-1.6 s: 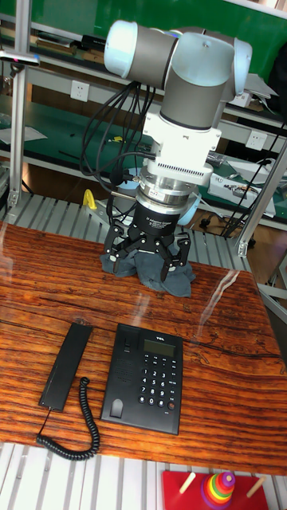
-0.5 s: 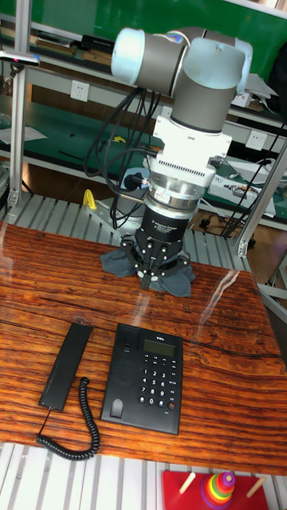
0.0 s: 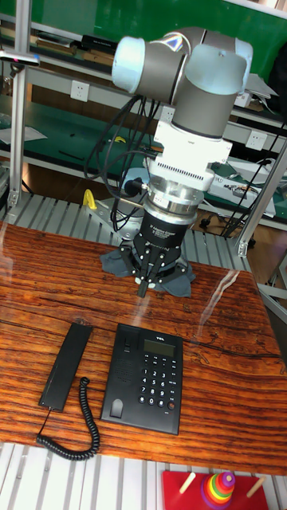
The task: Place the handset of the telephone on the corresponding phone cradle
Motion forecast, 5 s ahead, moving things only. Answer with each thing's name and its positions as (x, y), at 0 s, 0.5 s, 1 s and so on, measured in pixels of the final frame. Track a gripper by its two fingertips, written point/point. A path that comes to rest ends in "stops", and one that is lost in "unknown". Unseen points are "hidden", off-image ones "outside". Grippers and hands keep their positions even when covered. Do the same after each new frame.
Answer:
black two-finger gripper: (139, 296)/(143, 297) (124, 298)/(127, 299) (111, 299)/(115, 300) (109, 299)/(113, 300) (106, 299)/(110, 300) (96, 301)/(100, 302) (83, 304)/(87, 305) (73, 306)/(77, 307) (66, 311)/(74, 312) (65, 316)/(75, 320) (63, 322)/(73, 326)

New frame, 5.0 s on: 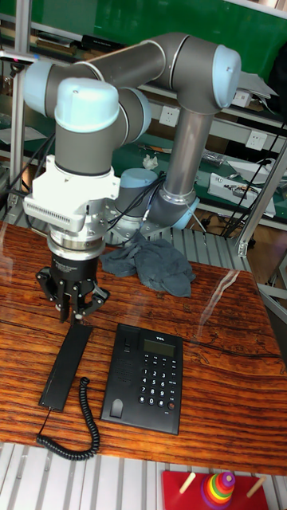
black two-finger gripper: (63, 322)/(73, 326) (60, 324)/(79, 331) (56, 326)/(85, 336) (55, 332)/(86, 343) (54, 339)/(85, 349) (54, 346)/(84, 355) (54, 352)/(84, 360) (53, 357)/(83, 365) (53, 361)/(82, 369) (52, 362)/(81, 370) (52, 364)/(80, 372)

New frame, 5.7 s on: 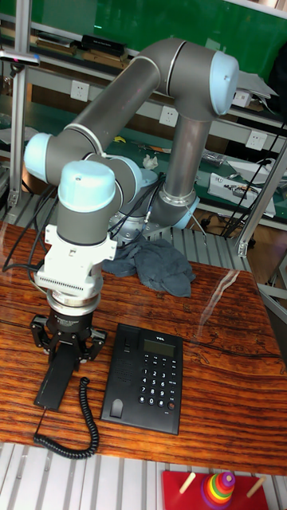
black telephone handset: (62, 366) (66, 363) (69, 360) (75, 356) (83, 353) (95, 353) (103, 355) (109, 357) (114, 359) (118, 361) (122, 363)
black two-finger gripper: (51, 363)/(76, 371) (54, 361)/(80, 368) (58, 359)/(83, 365) (64, 354)/(90, 360) (71, 351)/(97, 355) (82, 351)/(109, 355) (90, 352)/(117, 356) (96, 354)/(123, 359) (102, 357)/(128, 361) (105, 358)/(132, 362) (109, 359)/(135, 364)

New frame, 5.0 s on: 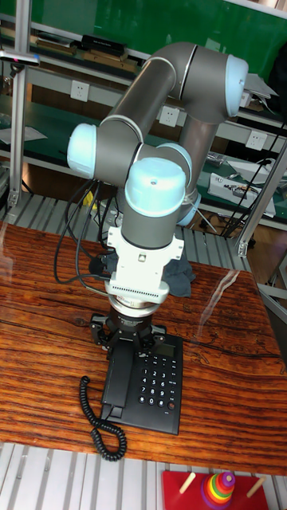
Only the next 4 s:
black telephone handset: (122, 363) (122, 367) (122, 371) stops
black two-finger gripper: (109, 359)/(135, 364) (109, 361)/(137, 366) (110, 363)/(140, 368) (110, 363)/(142, 368) (110, 362)/(145, 367) (110, 360)/(146, 365) (109, 356)/(140, 361) (105, 356)/(125, 359) (101, 357)/(110, 358)

